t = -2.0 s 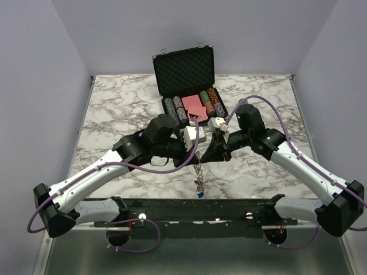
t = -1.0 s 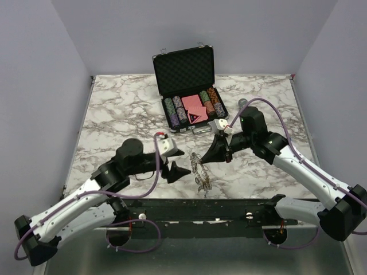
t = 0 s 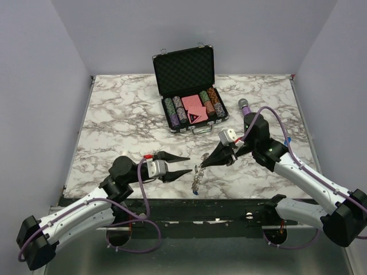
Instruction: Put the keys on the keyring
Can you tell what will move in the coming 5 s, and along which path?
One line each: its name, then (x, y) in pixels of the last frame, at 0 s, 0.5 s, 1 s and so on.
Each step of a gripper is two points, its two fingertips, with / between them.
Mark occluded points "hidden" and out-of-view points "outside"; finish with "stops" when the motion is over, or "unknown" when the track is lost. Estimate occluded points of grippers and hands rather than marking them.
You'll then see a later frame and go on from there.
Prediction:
robot's left gripper: (191, 159)/(193, 169) (194, 162)/(195, 169) (196, 166)/(196, 168) (196, 167)/(196, 167) (196, 165)/(196, 165) (196, 162)/(196, 162) (199, 162)/(199, 162) (199, 164)/(199, 164) (192, 162)/(193, 168) (195, 163)/(196, 169) (197, 161)/(198, 167)
robot's right gripper: (201, 165)/(201, 165) (201, 164)/(201, 164) (200, 164)/(200, 164) (200, 165)/(200, 165) (199, 163)/(199, 163) (197, 157)/(197, 157) (197, 155)/(197, 155) (197, 155)/(197, 155) (198, 161)/(198, 161) stops

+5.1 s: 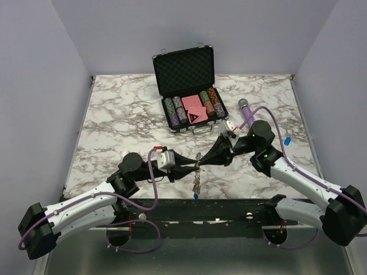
robot's left gripper: (198, 162)/(199, 167) (198, 163)/(199, 167) (199, 165)/(199, 165) (197, 167)/(197, 167) (197, 165)/(197, 165) (197, 164)/(197, 164) (195, 162)/(196, 165) (181, 154)/(188, 172) (190, 161)/(192, 171) (194, 163)/(195, 170) (195, 167)/(195, 167)

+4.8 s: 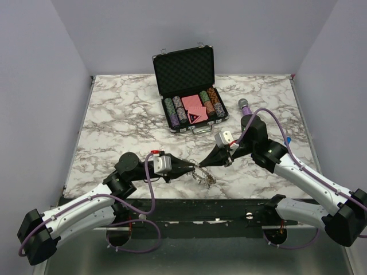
large metal keyring with keys: (201, 174) (200, 173) (198, 172) (197, 171) (197, 171) (198, 156) (209, 143) (191, 155) (166, 157) (162, 157) (161, 156)
robot's left gripper: (195, 165)/(195, 168) (196, 167)/(196, 167) (195, 166)/(195, 166) (194, 165)/(194, 165) (190, 165)/(191, 166) (177, 146)/(187, 164) (163, 137)/(178, 149) (142, 141)/(159, 154) (136, 147)/(153, 161) (134, 147)/(152, 160) (140, 141)/(158, 150)
robot's right gripper: (199, 165)/(199, 165) (198, 165)/(198, 165) (198, 163)/(198, 163) (197, 160)/(197, 160) (196, 157)/(196, 157) (198, 137)/(198, 137) (213, 128)/(213, 128) (189, 139)/(189, 139) (157, 143)/(157, 143) (148, 143)/(151, 136) (183, 108)/(192, 90)

